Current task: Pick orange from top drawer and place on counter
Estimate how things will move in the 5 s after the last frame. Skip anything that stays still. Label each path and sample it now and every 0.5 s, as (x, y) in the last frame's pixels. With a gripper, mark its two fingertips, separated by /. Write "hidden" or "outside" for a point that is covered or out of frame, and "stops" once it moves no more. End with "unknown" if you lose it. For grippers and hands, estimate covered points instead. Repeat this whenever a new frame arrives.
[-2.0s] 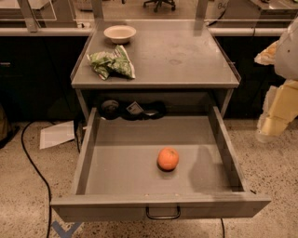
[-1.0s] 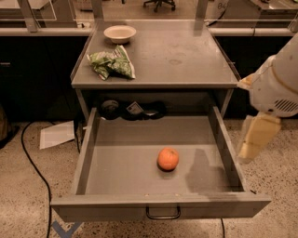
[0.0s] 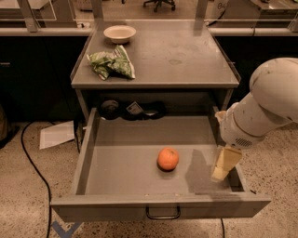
robot gripper: (216, 180)/(216, 115) (209, 177)/(209, 115) (199, 176)/(199, 117) (190, 177)/(190, 121) (183, 177)/(183, 124) (174, 179)/(173, 127) (171, 180)/(170, 128) (169, 181)/(167, 130) (167, 182)/(165, 132) (166, 180)/(165, 137) (163, 172)/(162, 147)

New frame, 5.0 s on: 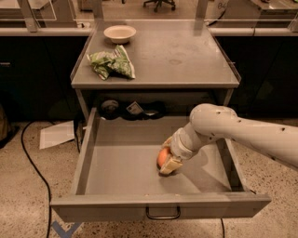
orange: (168, 159) (168, 157) (171, 144) (173, 124) (172, 99) (169, 80) (166, 66) (168, 64) (170, 63) (175, 56) (172, 60)
robot gripper: (163, 172)/(162, 147) (163, 171)/(163, 146) (166, 158)/(165, 133) (168, 137)/(167, 113) (168, 113)/(165, 88) (165, 94)/(163, 69) (162, 79)/(159, 54) (164, 77)/(162, 53) (167, 75)/(164, 52) (170, 69)/(167, 45) (167, 73)/(165, 50)

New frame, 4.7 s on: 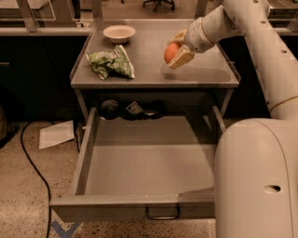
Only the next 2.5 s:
orange: (176, 54) (170, 64) (169, 67) (169, 67) (169, 67) (164, 67)
robot gripper: (171, 67)/(168, 43) (166, 76)/(164, 53) (164, 79)/(162, 56) (164, 79)/(162, 56) (164, 79)/(162, 56) (169, 88)/(165, 48)

